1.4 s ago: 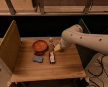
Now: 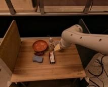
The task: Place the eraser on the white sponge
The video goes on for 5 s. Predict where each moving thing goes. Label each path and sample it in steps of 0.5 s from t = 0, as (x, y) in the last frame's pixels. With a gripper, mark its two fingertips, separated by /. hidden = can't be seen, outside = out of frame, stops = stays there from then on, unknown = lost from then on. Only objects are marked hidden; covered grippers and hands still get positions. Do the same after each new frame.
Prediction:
black eraser with white label: (52, 57) (52, 57) (52, 57) (52, 57) (52, 57) (52, 57) (52, 57) (52, 57) (52, 57) (53, 58) (49, 57)
robot's right gripper: (55, 51)/(67, 47) (55, 51)/(67, 47) (55, 49)/(66, 45) (51, 49)/(62, 45) (52, 51)/(62, 48) (48, 55)/(59, 52) (48, 58)/(58, 56) (47, 58)/(56, 55) (47, 56)/(55, 54) (50, 56)/(53, 55) (50, 53)/(51, 53)

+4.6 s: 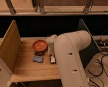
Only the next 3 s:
black eraser with white label: (53, 58) (48, 57) (43, 57) (39, 60) (38, 61) (38, 59) (38, 58)
robot's right gripper: (51, 56)/(53, 55) (49, 52)/(50, 52) (41, 53)/(41, 52) (35, 57)/(36, 56) (35, 58)/(35, 58) (34, 57)/(34, 56) (35, 55)/(36, 55)

